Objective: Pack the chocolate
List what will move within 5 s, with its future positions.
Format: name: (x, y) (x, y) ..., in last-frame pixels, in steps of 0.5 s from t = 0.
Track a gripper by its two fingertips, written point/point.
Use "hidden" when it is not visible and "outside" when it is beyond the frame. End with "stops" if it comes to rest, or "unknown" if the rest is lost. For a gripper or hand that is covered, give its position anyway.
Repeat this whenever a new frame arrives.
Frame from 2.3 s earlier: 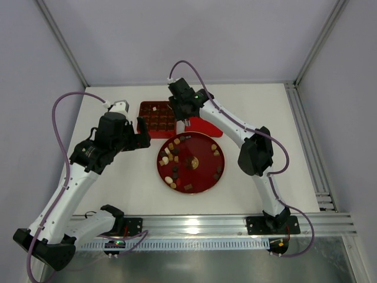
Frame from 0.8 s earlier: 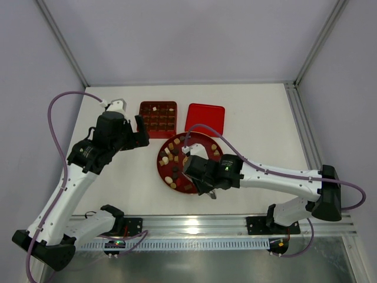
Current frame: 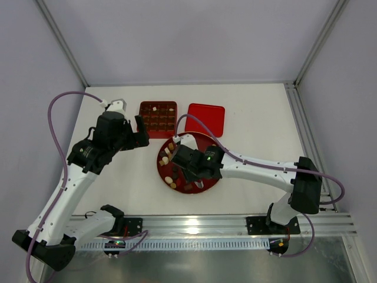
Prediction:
metal tongs: (187, 172) (186, 172) (187, 171) (187, 158) (184, 126) (164, 121) (153, 121) (154, 121) (154, 121) (155, 121) (163, 114)
caramel brown chocolate: hidden hidden hidden hidden (172, 110) (152, 107) (143, 109) (146, 110) stops
robot's right gripper: (188, 176)/(195, 173) (186, 176)/(193, 173) (188, 175)/(193, 173) (191, 170)/(195, 169) (185, 133)/(190, 131) (157, 129)/(161, 127) (153, 128)/(157, 126) (156, 128)/(160, 127) (156, 128)/(161, 127) (156, 128)/(161, 126) (161, 121)/(167, 119)

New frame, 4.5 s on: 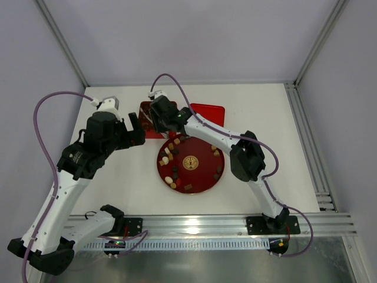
metal tongs: (154, 121) (163, 114) (187, 146) (193, 175) (191, 179) (188, 179) (186, 179) (185, 179) (186, 179) (187, 178) (190, 175)
robot's right gripper: (156, 128)/(161, 126) (161, 121)/(167, 119) (191, 151)/(197, 149) (194, 181)/(200, 178) (191, 185)/(196, 181) (188, 184)/(194, 181) (186, 184)/(193, 180) (185, 183)/(192, 179) (186, 182)/(192, 179) (187, 181)/(193, 178) (192, 177)/(198, 174)

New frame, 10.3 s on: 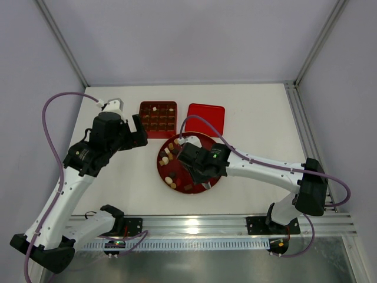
metal tongs: (195, 175) (196, 172) (189, 151) (175, 126) (163, 122) (163, 124) (163, 124) (162, 122) (199, 108) (245, 123) (245, 131)
dark square chocolate: hidden hidden (176, 136) (165, 113) (152, 110) (154, 115) stops
robot's right gripper: (196, 179)/(202, 176) (196, 177)/(201, 174) (191, 154)/(196, 152) (176, 130)/(181, 128) (163, 128)/(168, 126) (162, 129)/(167, 128) (162, 130)/(168, 128) (161, 128)/(167, 126) (190, 116)/(197, 114) (243, 131)/(250, 133) (241, 138)/(249, 140)

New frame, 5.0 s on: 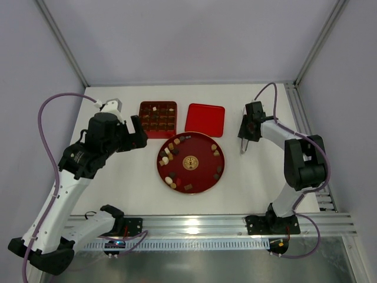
robot's left gripper: (124, 139)/(146, 136) (125, 141)/(147, 137) (125, 141)/(148, 137) (125, 141)/(148, 138) (129, 141)/(152, 137) (144, 139)/(164, 135) (168, 121)/(186, 118) (181, 111)/(198, 108) (183, 117)/(199, 116) stops
robot's right gripper: (241, 137)/(249, 139) (238, 140)/(250, 144) (236, 140)/(252, 145) (240, 133)/(256, 137) (225, 116)/(234, 118) (223, 121)/(229, 122) (224, 123)/(228, 124) (224, 123)/(227, 123) (224, 122)/(224, 122) (226, 121)/(226, 121) (227, 114)/(227, 114)

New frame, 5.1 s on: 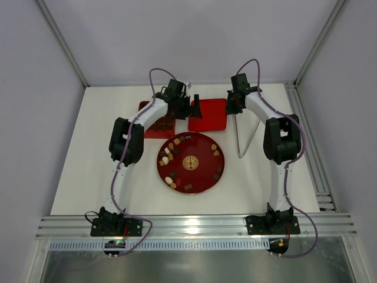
red square lid: (208, 115) (209, 114) (209, 110) (213, 107) (210, 111) (197, 125) (198, 131) (198, 134) (197, 134) (198, 133) (205, 123)
robot's left gripper: (186, 119)/(201, 118) (187, 120)/(202, 118) (192, 119)/(205, 116) (204, 111)/(205, 111) (202, 114)/(203, 114) (189, 131)/(190, 130) (188, 137)/(189, 135) (187, 138)/(188, 137) (184, 141)/(190, 132) (180, 125)/(190, 112) (164, 105)/(172, 90)
robot's right gripper: (227, 114)/(227, 114) (228, 112)/(228, 112) (230, 109)/(230, 109) (231, 112)/(231, 112) (224, 108)/(235, 110) (198, 140)/(210, 130) (194, 152)/(201, 142) (195, 144)/(197, 141) (195, 142)/(195, 140) (196, 139)/(196, 138) (203, 132)/(204, 131)

